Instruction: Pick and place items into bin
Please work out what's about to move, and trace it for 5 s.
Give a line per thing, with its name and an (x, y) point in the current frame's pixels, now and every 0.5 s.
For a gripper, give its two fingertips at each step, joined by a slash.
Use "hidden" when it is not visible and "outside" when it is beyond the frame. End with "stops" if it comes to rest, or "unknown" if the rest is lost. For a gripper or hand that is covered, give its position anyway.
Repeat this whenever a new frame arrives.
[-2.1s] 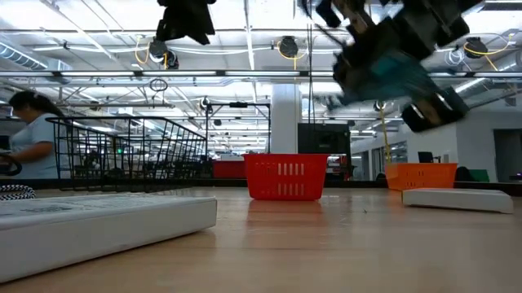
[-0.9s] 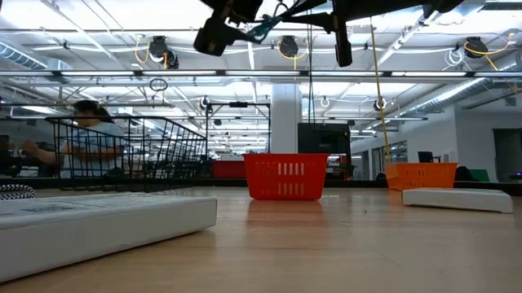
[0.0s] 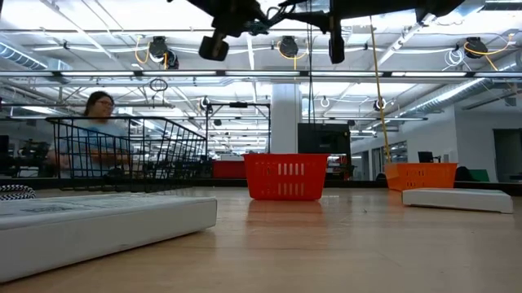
teal cable bundle: (264, 21) (229, 67) (195, 113) (160, 159) (155, 168) (151, 178) stops
robot's left gripper: (268, 32)/(270, 27) (197, 63)/(200, 60) (156, 106)/(159, 106) (154, 151)/(158, 152) (139, 153)/(147, 155) (130, 114)/(144, 112) (134, 20)/(145, 6) outside outside outside outside
robot's right gripper: (283, 9)/(284, 17) outside/(293, 6) outside/(294, 2) outside outside/(294, 4) outside/(290, 7) outside/(251, 32) (262, 34)/(261, 62) (288, 49)/(283, 78) (296, 38)/(288, 71) (296, 38)/(289, 71)

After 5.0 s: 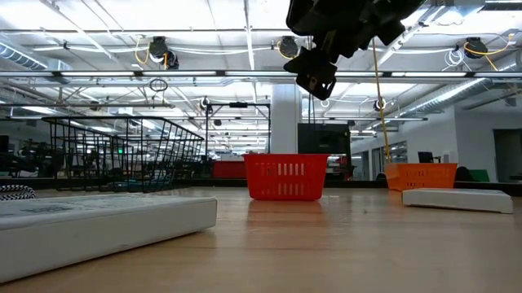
black and white braided cable: (10, 193) (20, 125) (31, 58) (55, 4) (136, 5) (169, 9) (169, 14) (149, 43) (140, 103) (142, 153) (144, 171)
robot's left gripper: outside outside outside outside (89, 17)/(94, 12) outside outside (118, 55)/(122, 54) (145, 108)/(149, 107) (127, 156)/(133, 155) (131, 158)/(146, 155)
robot's right gripper: (296, 38)/(289, 71) (295, 38)/(289, 72) (295, 38)/(289, 72) (292, 34)/(286, 68) outside/(256, 2) outside outside outside outside outside outside/(258, 21)

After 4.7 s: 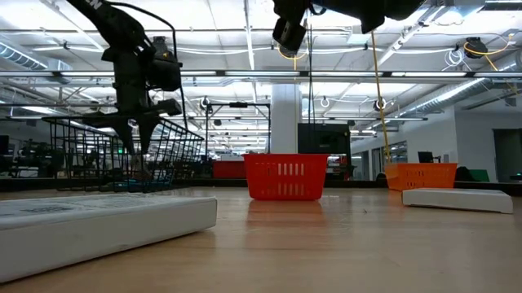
black and white braided cable: (142, 168) (146, 173) (148, 177) (148, 177) (148, 177) (148, 177) (148, 177) (148, 177) (148, 177) hidden (148, 177)
white and green Acer box: (86, 228) (86, 228) (86, 228) (86, 228) (86, 228) (86, 228) (87, 229) (88, 230) (128, 224) (188, 215) (188, 215)
robot's left gripper: (133, 158)/(144, 156) (131, 157)/(148, 153) (162, 107)/(174, 97) (167, 27)/(167, 26) (110, 78)/(111, 77) (34, 97)/(34, 95) outside outside (56, 225)/(56, 225) (152, 176)/(154, 175) (79, 202)/(79, 202)
robot's right gripper: outside outside/(257, 26) (266, 10)/(264, 46) (309, 37)/(307, 80) (321, 70)/(326, 109) (321, 105)/(340, 156) (261, 147)/(294, 206) (235, 162)/(268, 208) (227, 131)/(260, 190) (268, 185)/(303, 231) (300, 197)/(327, 237)

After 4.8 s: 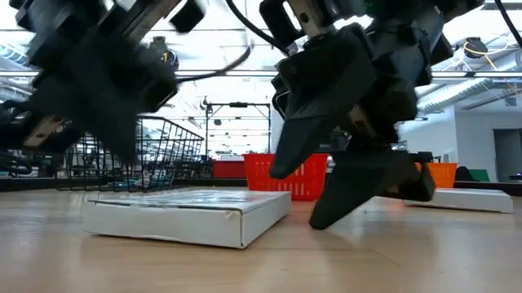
white and green Acer box: (188, 215) (187, 214) (185, 214) (155, 207) (133, 185) (148, 217) (159, 243) (159, 243) (159, 242) (161, 239) (184, 232)
robot's left gripper: (125, 172)/(126, 172) (106, 203)/(106, 202) (125, 196)/(125, 196) (146, 186)/(147, 186) (126, 231)/(126, 231) (159, 208)/(160, 207) (149, 211)/(151, 210) (152, 199)/(153, 198) (170, 186)/(171, 186) (126, 242)/(127, 241) (199, 231)/(200, 229)
robot's right gripper: (279, 187)/(316, 234) (327, 232)/(329, 234) (285, 221)/(285, 221) (267, 207)/(267, 207) (270, 210)/(270, 210) (267, 208)/(267, 208) (323, 139)/(323, 139) (356, 187)/(356, 187) (316, 252)/(316, 252) (243, 212)/(243, 212) (256, 218)/(256, 218)

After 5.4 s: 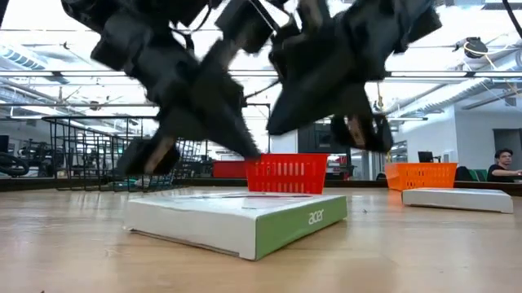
white and green Acer box: (236, 219) (236, 219) (234, 219) (200, 218) (181, 204) (160, 161) (163, 150) (168, 150) stops
robot's left gripper: (257, 160)/(257, 159) (150, 191)/(151, 190) (187, 196)/(188, 196) (161, 217)/(161, 217) (153, 226)/(154, 225) (177, 225)/(179, 223) (180, 218)/(184, 214) (191, 208)/(195, 204) (191, 207)/(192, 206) (129, 230)/(135, 224) (145, 123)/(145, 122)
robot's right gripper: (275, 142)/(275, 142) (343, 182)/(343, 182) (340, 245)/(340, 245) (283, 225)/(283, 225) (262, 203)/(262, 203) (203, 122)/(203, 122) (226, 164)/(226, 164) (231, 164)/(231, 164) (243, 159)/(247, 168) (293, 185)/(293, 204) (333, 164)/(328, 186)

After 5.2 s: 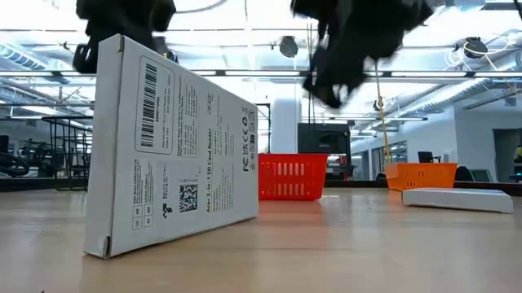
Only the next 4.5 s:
white and green Acer box: (168, 151) (168, 151) (168, 151) (168, 151) (206, 118) (254, 77) (301, 36) (362, 37) (399, 72) (408, 110)
robot's left gripper: (157, 73)/(159, 69) (167, 23)/(169, 16) (179, 5)/outside outside outside outside outside outside outside outside
robot's right gripper: (328, 71)/(318, 90) outside/(278, 8) (277, 27)/(248, 62) (246, 85)/(209, 104) (238, 121)/(231, 126) (257, 19)/(257, 26) (322, 22)/(324, 25) (386, 18)/(388, 21) (421, 65)/(424, 68) (436, 120)/(439, 122)

